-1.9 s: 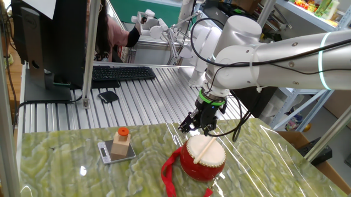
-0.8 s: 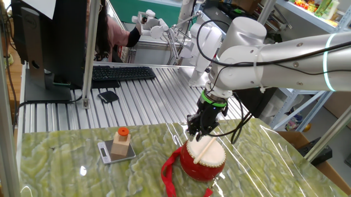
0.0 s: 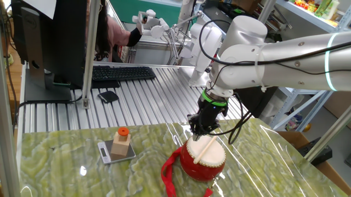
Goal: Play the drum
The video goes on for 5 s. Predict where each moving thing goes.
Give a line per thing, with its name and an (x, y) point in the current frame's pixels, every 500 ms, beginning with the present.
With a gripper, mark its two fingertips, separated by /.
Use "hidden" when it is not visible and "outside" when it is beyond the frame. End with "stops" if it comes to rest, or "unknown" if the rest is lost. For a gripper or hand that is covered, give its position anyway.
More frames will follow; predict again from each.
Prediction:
gripper: (194, 140)/(194, 140) (195, 140)/(195, 140) (198, 141)/(198, 141) (201, 142)/(201, 142) stops

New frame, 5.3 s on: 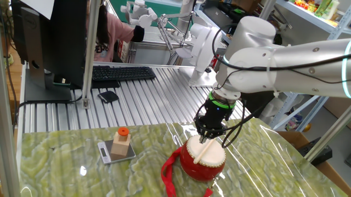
gripper: (201, 143)/(201, 143) (200, 142)/(200, 142) (201, 142)/(201, 142) (201, 143)/(201, 143) (208, 147)/(208, 147) (207, 149)/(207, 149) (206, 149)/(206, 149) (203, 149)/(206, 151) (198, 147)/(207, 154) (196, 148)/(205, 154) (197, 151)/(201, 154)

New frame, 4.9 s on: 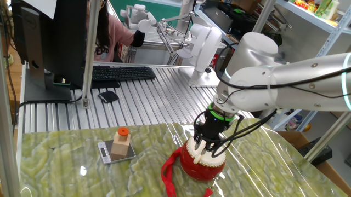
gripper: (197, 150)/(201, 154) (196, 150)/(202, 155) (197, 155)/(204, 162) (195, 155)/(203, 161) (195, 155)/(203, 162) (194, 156)/(202, 163) (193, 156)/(201, 163) (195, 157)/(200, 162) (196, 158)/(198, 161) (196, 158)/(199, 161) (200, 157)/(202, 159)

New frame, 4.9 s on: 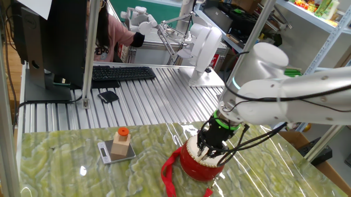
wooden drumstick: (207, 148) (212, 149) (215, 149) stops
gripper: (200, 157)/(202, 159) (202, 157)/(205, 159) (207, 159)/(209, 161) stops

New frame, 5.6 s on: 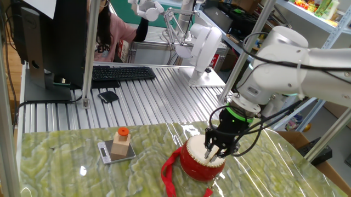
wooden drumstick: (216, 149) (216, 149) (216, 149) (216, 149) (213, 152) (211, 155) (208, 156) (204, 158) (203, 158) (208, 158) (208, 158)
gripper: (206, 159)/(209, 161) (206, 159)/(209, 161) (206, 159)/(209, 161) (205, 160)/(208, 162) (203, 163)/(206, 165) (200, 165)/(203, 167) (198, 167)/(200, 169) (191, 170)/(194, 172) (192, 170)/(195, 172) (197, 169)/(200, 171) (198, 169)/(201, 171)

